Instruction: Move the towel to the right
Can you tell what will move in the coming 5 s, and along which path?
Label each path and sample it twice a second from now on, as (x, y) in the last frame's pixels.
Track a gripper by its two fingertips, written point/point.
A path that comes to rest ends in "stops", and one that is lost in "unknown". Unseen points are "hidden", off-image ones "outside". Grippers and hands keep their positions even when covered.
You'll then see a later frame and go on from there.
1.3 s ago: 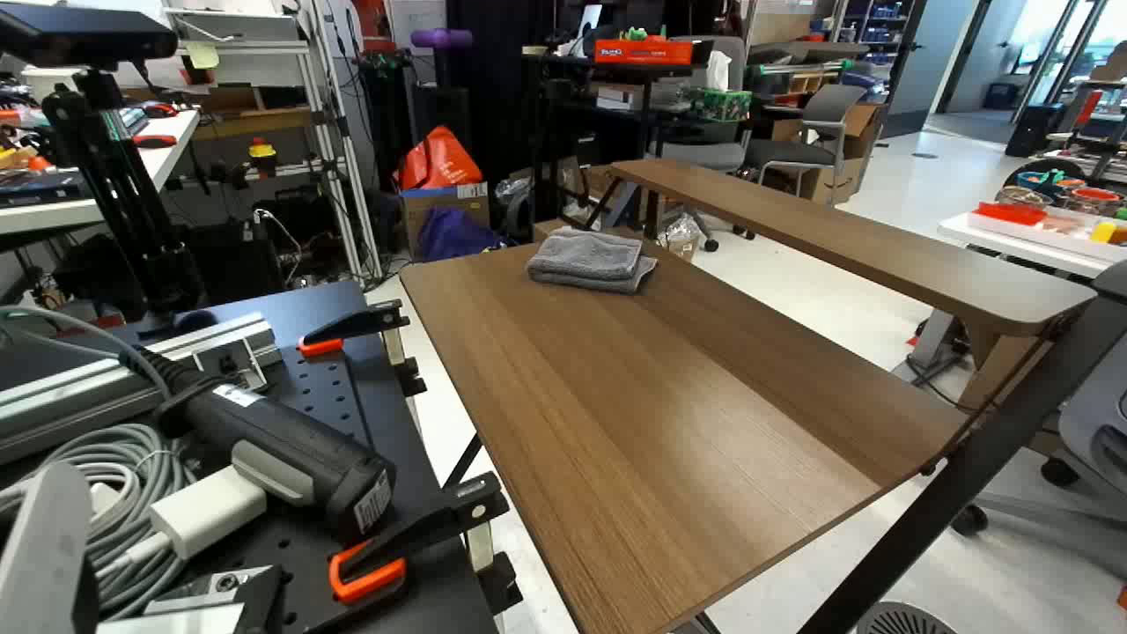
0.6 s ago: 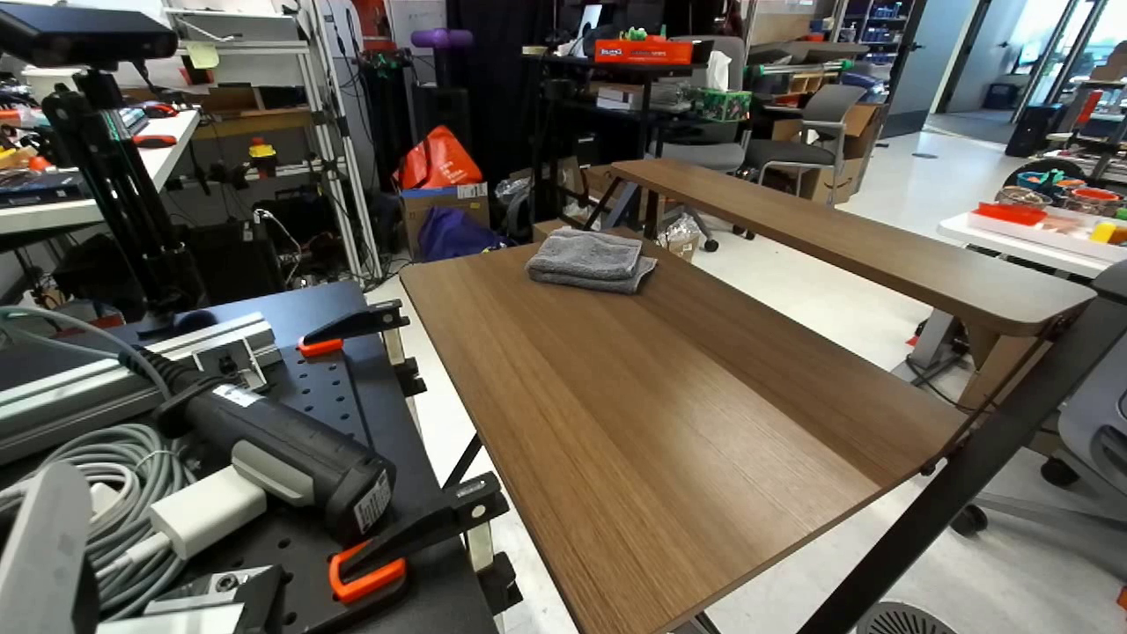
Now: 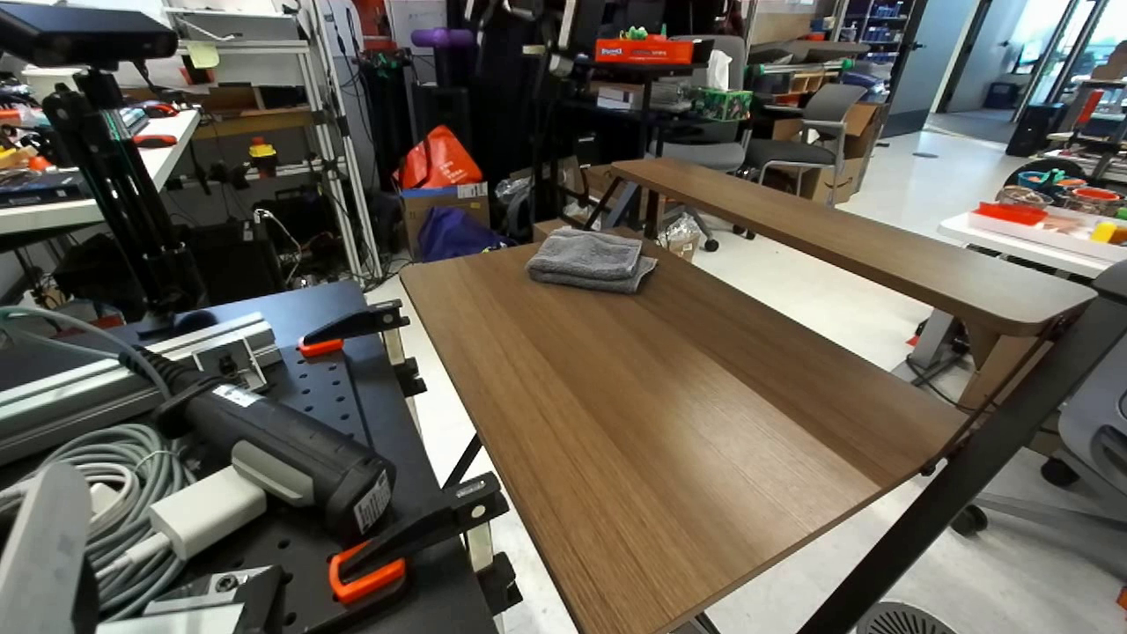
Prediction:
folded gray towel: (590, 261) (590, 261) (590, 261) (590, 261) (590, 261) (591, 261) (596, 266) (609, 283) (628, 302) (643, 325) (649, 358)
gripper: (544, 102)/(490, 81) (563, 178)/(512, 161) (591, 230)/(541, 221) (610, 237)/(561, 229) (611, 248)/(563, 240) (611, 268)/(564, 259) (616, 272)/(570, 260) (627, 294)/(584, 271) (642, 322)/(606, 288) (648, 342)/(623, 298) (641, 384)/(631, 327)

